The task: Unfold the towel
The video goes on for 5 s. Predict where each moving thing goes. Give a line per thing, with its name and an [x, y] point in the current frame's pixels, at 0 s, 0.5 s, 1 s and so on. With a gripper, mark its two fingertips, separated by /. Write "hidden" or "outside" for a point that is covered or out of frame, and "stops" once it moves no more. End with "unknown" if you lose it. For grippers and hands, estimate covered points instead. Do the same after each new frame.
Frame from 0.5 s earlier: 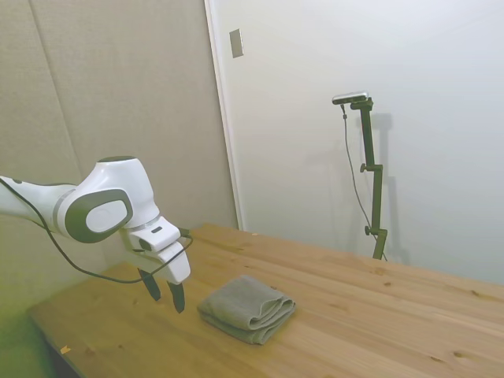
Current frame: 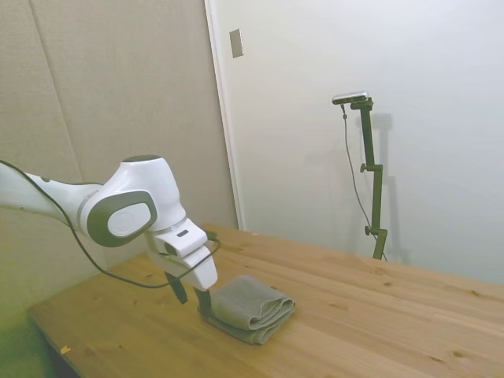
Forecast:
grey towel: [247, 309] [247, 309] [247, 309] [247, 309] [247, 309] [247, 309] [247, 309] [247, 309] [245, 306] [236, 298] [228, 298]
gripper: [207, 313]/[185, 300] [253, 335]/[230, 313] [262, 332]/[237, 307] [258, 330]/[234, 304] [254, 328]/[229, 304] [254, 328]/[230, 304] [250, 322]/[237, 309] [246, 319]/[242, 315] [244, 298]/[244, 298] [203, 258]/[203, 258] [186, 263]/[186, 263]

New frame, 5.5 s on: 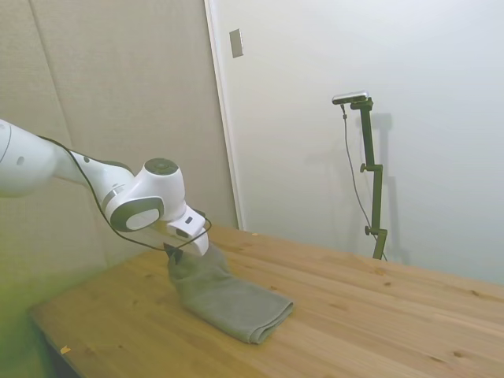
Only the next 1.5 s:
grey towel: [224, 297] [214, 296] stops
gripper: [176, 260]/[176, 260] [161, 268]/[161, 268] [166, 268]/[162, 266] [170, 257]/[151, 251]

